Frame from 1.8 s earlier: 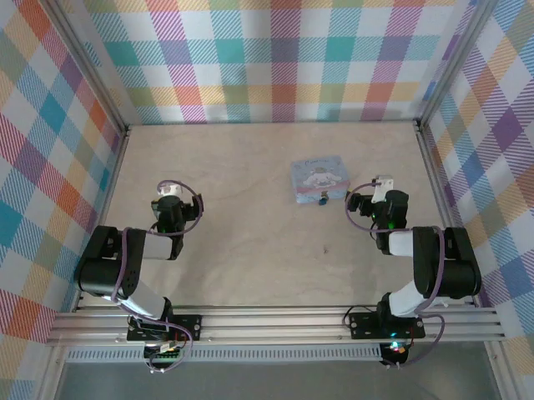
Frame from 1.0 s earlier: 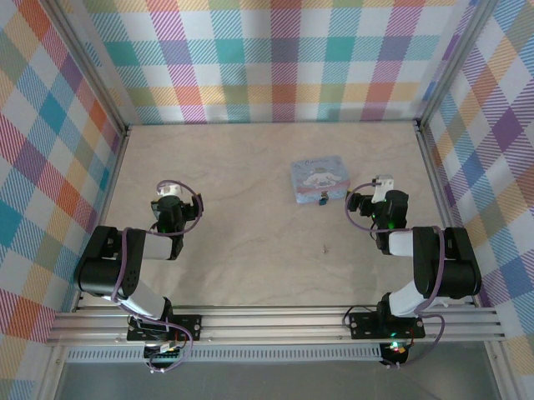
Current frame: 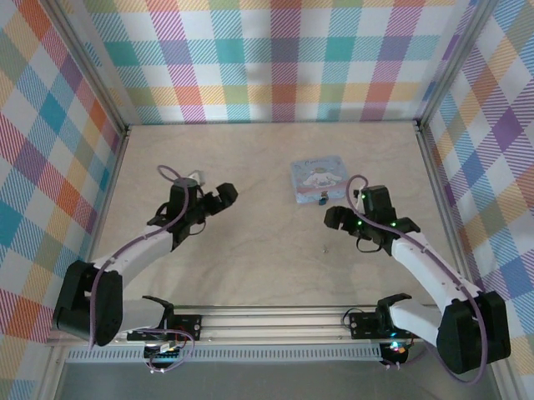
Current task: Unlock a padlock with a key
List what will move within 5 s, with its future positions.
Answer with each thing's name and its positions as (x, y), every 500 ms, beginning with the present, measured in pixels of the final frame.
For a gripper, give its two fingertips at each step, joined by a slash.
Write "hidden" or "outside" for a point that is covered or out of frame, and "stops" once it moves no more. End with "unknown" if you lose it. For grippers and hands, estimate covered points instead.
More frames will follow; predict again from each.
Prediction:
robot's left gripper: (210, 198)/(232, 187) (235, 204)/(256, 196) stops
robot's right gripper: (330, 216)/(352, 222) (319, 240)/(336, 242) (321, 246)/(335, 247) (323, 249)/(332, 250) (325, 250)/(331, 250) (328, 250)/(331, 250) (330, 248)/(331, 248) (329, 242)/(330, 243) (325, 239)/(335, 240) (330, 245)/(340, 246) (328, 244)/(336, 245)

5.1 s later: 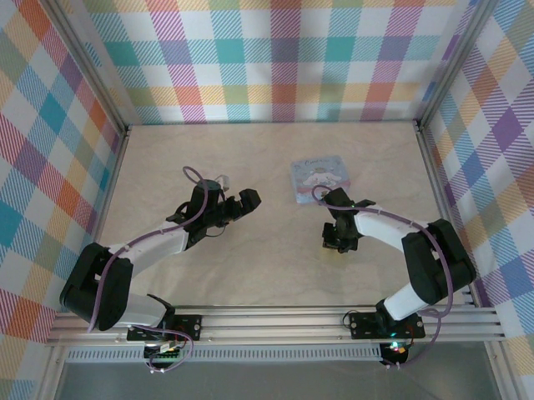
small metal key: hidden (318, 245) (310, 227) (304, 214) (303, 213) (300, 213) (294, 210) (289, 206) (288, 204) (288, 203) hidden
robot's left gripper: (238, 205)/(258, 195) (238, 203)/(258, 193) (255, 199)/(271, 193) (287, 200)/(298, 198) (298, 202)/(304, 202) (299, 201)/(299, 201) (286, 189)/(286, 189) (287, 196)/(287, 196) (286, 194)/(286, 194) (285, 193)/(285, 193) (280, 189)/(287, 193)
robot's right gripper: (329, 244)/(335, 245) (328, 244)/(329, 244) (314, 225)/(314, 225) (308, 211)/(308, 212) (306, 210)/(306, 211) (305, 209)/(308, 213) (306, 202)/(313, 203) (290, 203)/(294, 202) (287, 205)/(290, 204) (287, 206)/(288, 206) (292, 207)/(292, 207)

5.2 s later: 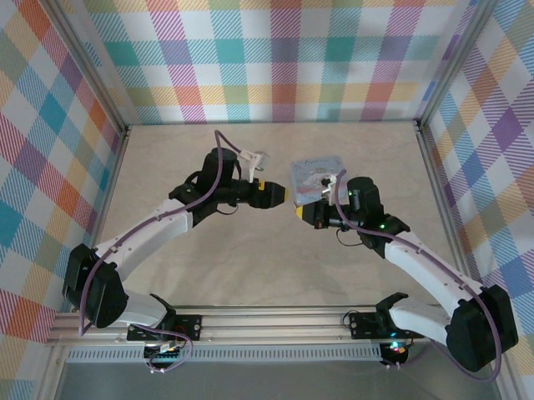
light blue cartoon tin box: (320, 179) (320, 179) (320, 179) (316, 182) (299, 194) (291, 196) (285, 197) stops
small blue padlock: hidden (323, 200) (323, 200) hidden (300, 216) (284, 216) (275, 215) hidden hidden hidden hidden
robot's left gripper: (272, 184)/(286, 189) (293, 172)/(310, 177) (308, 181)/(324, 189) (304, 184)/(320, 195) (277, 198)/(293, 211) (261, 187)/(280, 196) (248, 187)/(271, 196) (251, 207)/(272, 213) (261, 210)/(278, 214) (265, 213)/(279, 216) (270, 211)/(281, 213)
robot's right gripper: (299, 208)/(300, 208) (345, 221)/(345, 221) (356, 225)/(356, 225) (356, 225)/(357, 226) (351, 224)/(351, 224) (338, 220)/(338, 220) (312, 213)/(312, 213) (293, 197)/(294, 197) stops

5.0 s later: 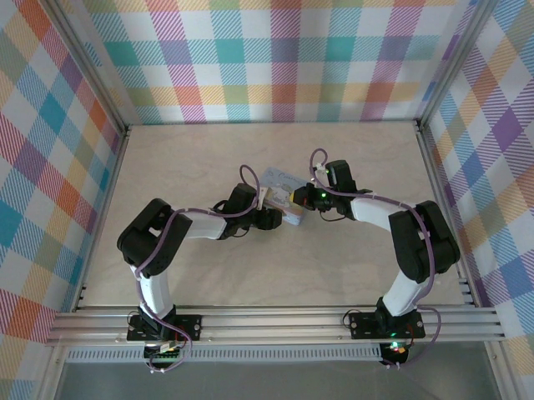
robot's left gripper: (270, 211)/(281, 214) (274, 212)/(283, 214) (274, 212)/(281, 213) (273, 212)/(281, 213) (270, 211)/(278, 210) (271, 207)/(278, 206) (256, 197)/(267, 197) (244, 197)/(260, 198) (245, 199)/(262, 203) (251, 205)/(266, 211) (256, 215)/(270, 221)
robot's right gripper: (292, 197)/(292, 197) (291, 197)/(291, 197) (290, 197)/(291, 197) (290, 197)/(291, 197) (290, 197)/(290, 197) (289, 197)/(290, 197) (289, 197)/(290, 197) (278, 179)/(279, 179) (269, 183)/(269, 183) (264, 193)/(264, 194) (265, 195)/(265, 195)

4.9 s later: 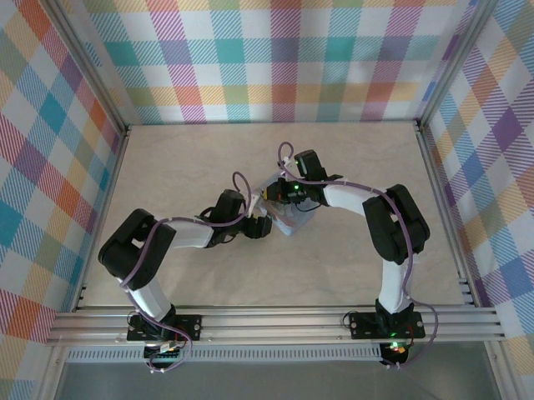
robot's left gripper: (256, 214)/(270, 220) (260, 213)/(272, 219) (267, 213)/(276, 217) (270, 214)/(278, 218) (272, 215)/(279, 219) (275, 215)/(280, 218) (280, 217)/(284, 219) (279, 221)/(284, 222) (282, 218)/(286, 218) stops
robot's right gripper: (265, 195)/(265, 195) (265, 195)/(265, 195) (266, 194)/(266, 194) (266, 194)/(267, 194) (267, 194)/(267, 194) (268, 193)/(268, 193) (275, 191)/(276, 191) (303, 189)/(304, 189) (307, 225)/(307, 225) (301, 236)/(301, 235) (298, 233)/(299, 233)

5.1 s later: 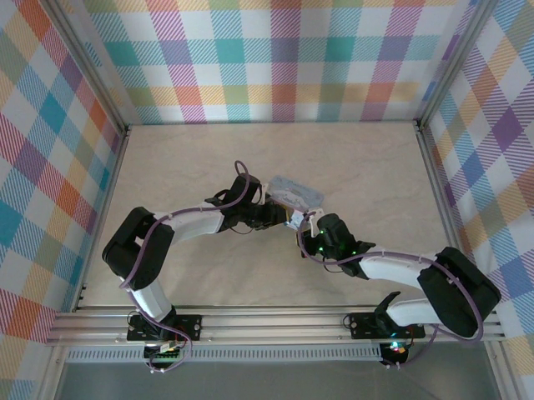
robot's left gripper: (283, 216)/(287, 215) (282, 216)/(287, 215) (283, 216)/(287, 214) (283, 216)/(287, 214) (283, 216)/(287, 214) (282, 215)/(286, 214) (282, 213)/(286, 212) (283, 212)/(287, 210) (285, 215)/(289, 213) (282, 219)/(291, 216) (264, 221)/(276, 213)
robot's right gripper: (298, 233)/(298, 233) (296, 232)/(297, 232) (297, 231)/(297, 231) (295, 229)/(296, 229) (295, 228)/(295, 228) (293, 227)/(293, 227) (291, 224)/(291, 224) (290, 221)/(291, 221) (292, 224)/(293, 224) (294, 231)/(295, 230) (291, 232)/(292, 232)

